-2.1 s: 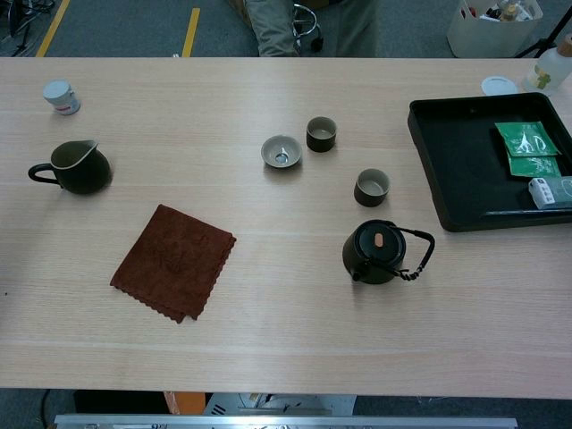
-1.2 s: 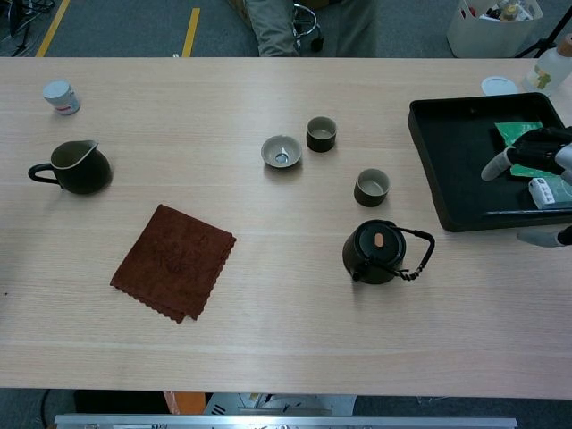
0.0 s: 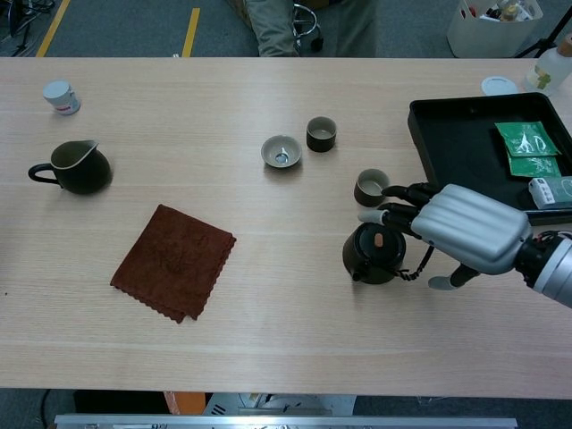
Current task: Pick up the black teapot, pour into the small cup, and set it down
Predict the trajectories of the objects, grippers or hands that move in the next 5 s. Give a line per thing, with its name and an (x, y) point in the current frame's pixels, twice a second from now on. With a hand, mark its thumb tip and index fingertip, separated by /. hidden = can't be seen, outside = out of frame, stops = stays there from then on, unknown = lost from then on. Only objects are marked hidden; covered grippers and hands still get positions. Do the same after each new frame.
black teapot: (376, 252) (369, 246) (360, 235) (353, 228) (350, 229) (349, 228) (349, 228) (349, 228) (349, 228) (352, 231) (361, 235)
right robot hand: (431, 283)/(360, 216) (410, 274)/(342, 208) (383, 247)/(324, 176) (360, 220)/(308, 144) (349, 223)/(294, 150) (347, 234)/(291, 167) (336, 235)/(289, 184) (327, 230)/(293, 194) (328, 227)/(298, 194) (333, 229)/(310, 199) (345, 230)/(325, 203)

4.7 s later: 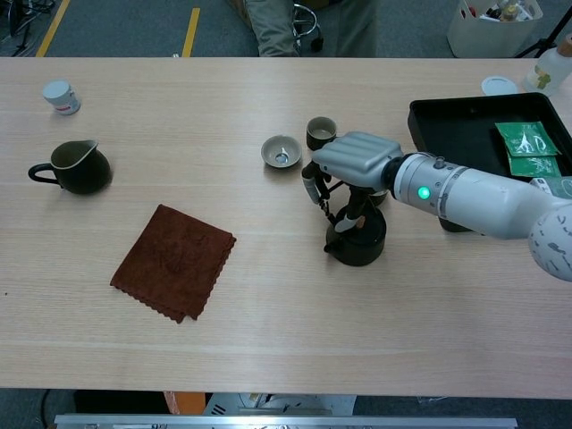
black teapot: (355, 232) (364, 236) (369, 238) (371, 239) (370, 237) (369, 236) (369, 236) (369, 236) (364, 236) (361, 230) (359, 226)
right robot hand: (337, 230)/(317, 202) (350, 230)/(330, 204) (359, 234)/(340, 207) (376, 238)/(355, 206) (385, 239)/(366, 205) (382, 238)/(368, 206) (371, 235)/(366, 207) (363, 231)/(368, 212) (358, 227)/(367, 212) (357, 221)/(368, 205) (359, 211)/(370, 199)

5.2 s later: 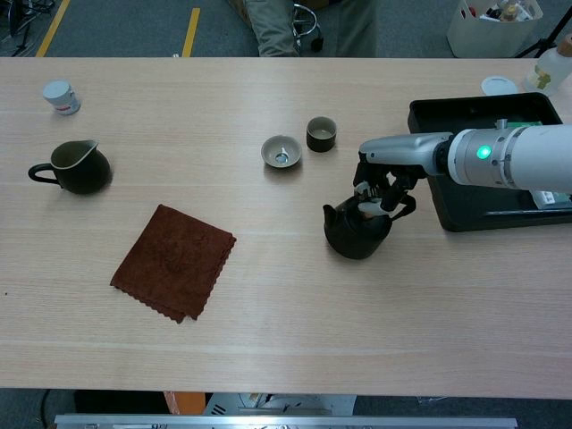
black teapot: (358, 226) (354, 227) (358, 225) (369, 207) (375, 201) (375, 203) (373, 194) (373, 187) (389, 179) (408, 164) (434, 152)
right robot hand: (360, 206)/(371, 198) (358, 203)/(370, 195) (355, 205)/(370, 193) (354, 197)/(377, 177) (345, 182)/(379, 166) (342, 175)/(380, 165) (349, 162)/(383, 159) (360, 142)/(384, 148) (368, 132)/(390, 134) (385, 116)/(406, 118) (408, 109)/(428, 110)

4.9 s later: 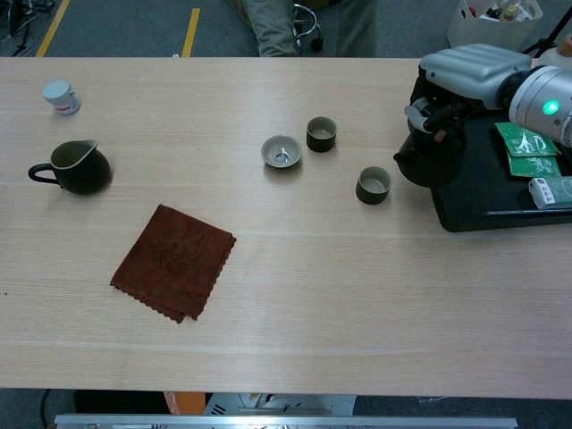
black teapot: (432, 154) (442, 147) (428, 139) (419, 137) (416, 134) (416, 136) (415, 134) (415, 131) (414, 134) (408, 142) (382, 166)
right robot hand: (407, 110)/(427, 111) (413, 106)/(433, 108) (400, 104)/(417, 99) (386, 108)/(403, 104) (378, 112)/(395, 108) (376, 117)/(392, 112) (374, 117)/(391, 112) (374, 115)/(390, 110) (374, 118)/(390, 112) (373, 118)/(390, 113) (354, 133)/(373, 128)

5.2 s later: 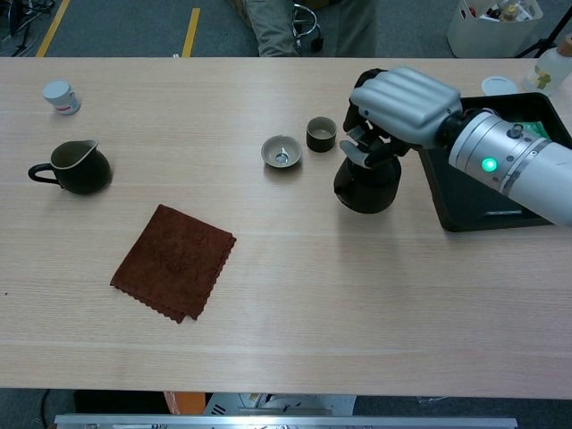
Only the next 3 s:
black teapot: (367, 180) (362, 217) (357, 224) (354, 224) stops
right robot hand: (341, 144)/(361, 139) (336, 189)/(355, 182) (334, 208)/(349, 197) (337, 203)/(339, 186) (342, 185)/(324, 159) (460, 121)/(437, 88) outside

